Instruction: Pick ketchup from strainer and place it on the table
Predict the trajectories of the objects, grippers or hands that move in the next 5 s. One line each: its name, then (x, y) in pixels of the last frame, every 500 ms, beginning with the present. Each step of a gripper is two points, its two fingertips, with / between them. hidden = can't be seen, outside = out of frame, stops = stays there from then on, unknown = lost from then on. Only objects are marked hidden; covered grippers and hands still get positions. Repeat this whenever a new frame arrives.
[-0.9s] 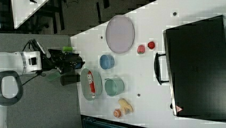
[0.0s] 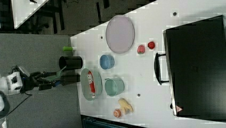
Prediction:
red ketchup bottle: (91, 83) (91, 83) (91, 83) (91, 83) (91, 83) (91, 83) (90, 82) (95, 74) (100, 66) (106, 58) (130, 62)
robot gripper: (61, 82)/(58, 73) (71, 84)/(68, 79) (81, 86)/(78, 84) (88, 87)/(86, 87) (93, 88)/(91, 88) (94, 87)/(92, 87) (94, 86)/(92, 85) (97, 80)/(94, 78) (101, 74)/(97, 70) (105, 69)/(100, 63) (127, 73)/(122, 66)

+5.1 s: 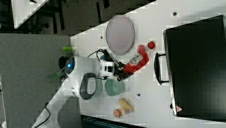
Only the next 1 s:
red ketchup bottle: (136, 63) (142, 71) (144, 73)
robot gripper: (133, 74)/(128, 66) (132, 82)/(125, 72) (104, 69)/(96, 57)

